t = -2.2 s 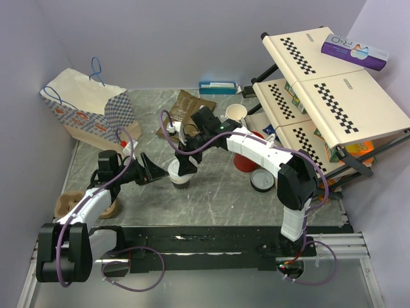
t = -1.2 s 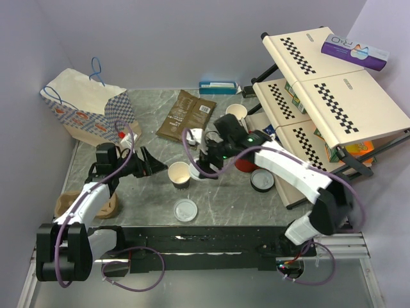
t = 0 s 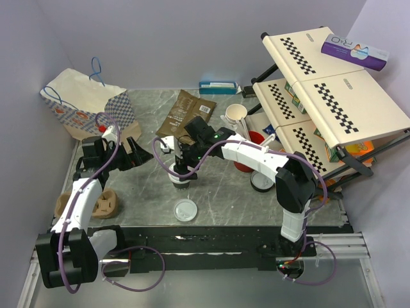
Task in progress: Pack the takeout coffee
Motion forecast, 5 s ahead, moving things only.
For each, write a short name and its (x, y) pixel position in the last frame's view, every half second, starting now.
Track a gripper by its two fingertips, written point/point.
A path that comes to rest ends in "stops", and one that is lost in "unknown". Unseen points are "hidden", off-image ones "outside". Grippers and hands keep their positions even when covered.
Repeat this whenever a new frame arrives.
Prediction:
robot's left gripper: (138, 160)/(152, 156) (140, 163)/(154, 158) (143, 166)/(156, 160) (149, 170)/(160, 164) (151, 170)/(162, 164) (157, 171)/(168, 166) (163, 176)/(174, 172) stops
robot's right gripper: (180, 180)/(179, 162) (179, 179)/(178, 162) (179, 181)/(177, 164) (177, 182)/(176, 164) (178, 185)/(177, 165) (179, 186)/(178, 166) (178, 182)/(180, 162) (182, 176)/(189, 163) (181, 183)/(187, 174) (182, 185)/(187, 178) (181, 186)/(188, 181)

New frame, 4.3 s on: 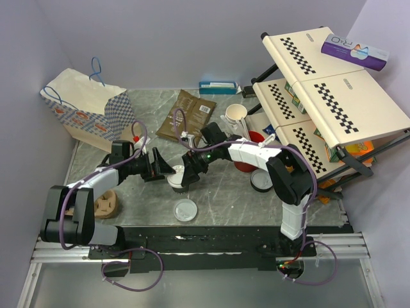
robot's left gripper: (164, 177)/(175, 172) (165, 176)/(175, 172) (164, 175)/(173, 173) (166, 178)/(174, 175) (163, 169)/(171, 167) (164, 172)/(172, 168) (165, 173)/(173, 168) (165, 174)/(173, 167) (163, 171)/(170, 167) (161, 169)/(169, 167) (161, 176)/(169, 174)
robot's right gripper: (182, 185)/(188, 177) (181, 185)/(187, 179) (180, 186)/(188, 183) (182, 185)/(188, 180) (183, 173)/(190, 169) stops

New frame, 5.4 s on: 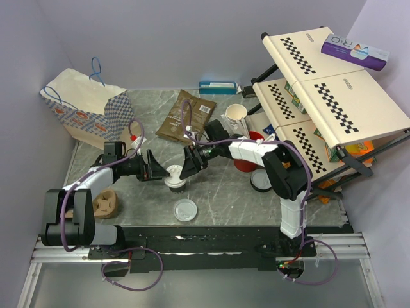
robot's left gripper: (162, 177)/(170, 175) (168, 182)/(175, 179) (169, 173)/(176, 170) (166, 171)/(174, 169) (166, 176)/(174, 170) (168, 183)/(175, 172) (171, 170)/(177, 159) (165, 172)/(172, 162) (166, 176)/(173, 167) (166, 179)/(171, 168) (167, 181)/(169, 169)
robot's right gripper: (180, 178)/(187, 174) (179, 179)/(185, 175) (179, 179)/(187, 173) (180, 172)/(187, 168) (178, 171)/(186, 167) (178, 171)/(186, 167) (180, 173)/(188, 169) (184, 168)/(192, 166) (183, 169)/(191, 168) stops

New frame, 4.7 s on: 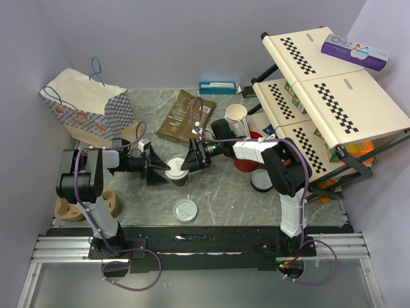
white plastic cup lid: (185, 209) (185, 209) (185, 209) (185, 209) (185, 209) (185, 209) (185, 209) (185, 209) (190, 206) (198, 199) (241, 185)
robot's left gripper: (166, 181)/(170, 169) (168, 180)/(169, 169) (172, 176)/(173, 166) (175, 170)/(178, 161) (167, 158)/(176, 153) (153, 148)/(166, 151) (141, 151)/(157, 153) (137, 154)/(153, 156) (134, 154)/(151, 154) (137, 153)/(152, 154) (140, 136)/(154, 138)
robot's right gripper: (182, 169)/(189, 170) (182, 169)/(190, 170) (184, 168)/(192, 170) (186, 166)/(194, 168) (190, 162)/(198, 158) (206, 180)/(210, 161) (201, 207)/(195, 197) (199, 221)/(193, 216) (196, 220)/(191, 216) (197, 213)/(197, 213) (234, 192)/(234, 192)

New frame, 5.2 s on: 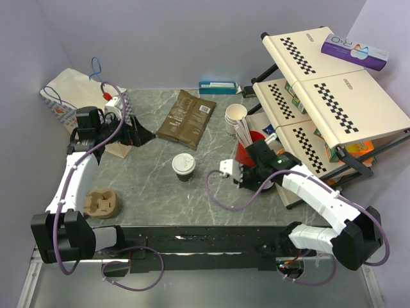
black paper coffee cup: (184, 167) (184, 167) (184, 167) (184, 167) (184, 167) (184, 167) (184, 167) (186, 163) (186, 159) stops
white plastic cup lid: (183, 164) (183, 164) (183, 164) (183, 164) (183, 164) (183, 164) (183, 164) (186, 159) (186, 155) stops
robot's left gripper: (141, 132)/(155, 136) (145, 130)/(159, 135) (134, 128)/(150, 139) (89, 168)/(114, 173) (73, 184)/(94, 182) (104, 170)/(121, 174) (102, 161)/(120, 165) (102, 161)/(120, 164) (103, 161)/(121, 164) stops
robot's right gripper: (245, 187)/(245, 187) (260, 183)/(260, 183) (258, 184)/(260, 174) (232, 179)/(234, 164) (208, 168)/(213, 149) (193, 181)/(192, 176) (175, 197)/(175, 197) (176, 187)/(176, 187) (182, 175)/(182, 175) (183, 177)/(183, 177) (186, 180)/(186, 180)

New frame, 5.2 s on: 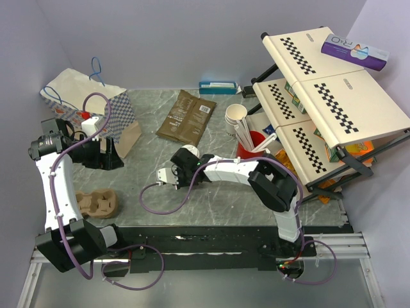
black paper coffee cup: (189, 159) (190, 160) hidden (190, 162) (190, 162) (190, 162) (198, 155) (206, 148) stops
white plastic cup lid: (188, 155) (189, 155) hidden (190, 158) (190, 158) (190, 157) (197, 151) (205, 143) stops
robot's left gripper: (106, 161)/(123, 164) (108, 162)/(125, 165) (118, 164)/(132, 169) (160, 172)/(169, 185) (175, 167)/(187, 176) (180, 166)/(191, 175) (190, 158)/(202, 167) (199, 151)/(210, 159) (198, 155)/(210, 166) (166, 147)/(182, 159) (90, 172)/(113, 174)
robot's right gripper: (188, 180)/(188, 180) (188, 181)/(188, 181) (183, 181)/(183, 181) (202, 128)/(216, 107) (224, 113)/(244, 95) (236, 104)/(259, 88) (242, 101)/(266, 87) (247, 102)/(271, 89) (247, 104)/(271, 91) (238, 108)/(259, 93) (222, 118)/(239, 103)

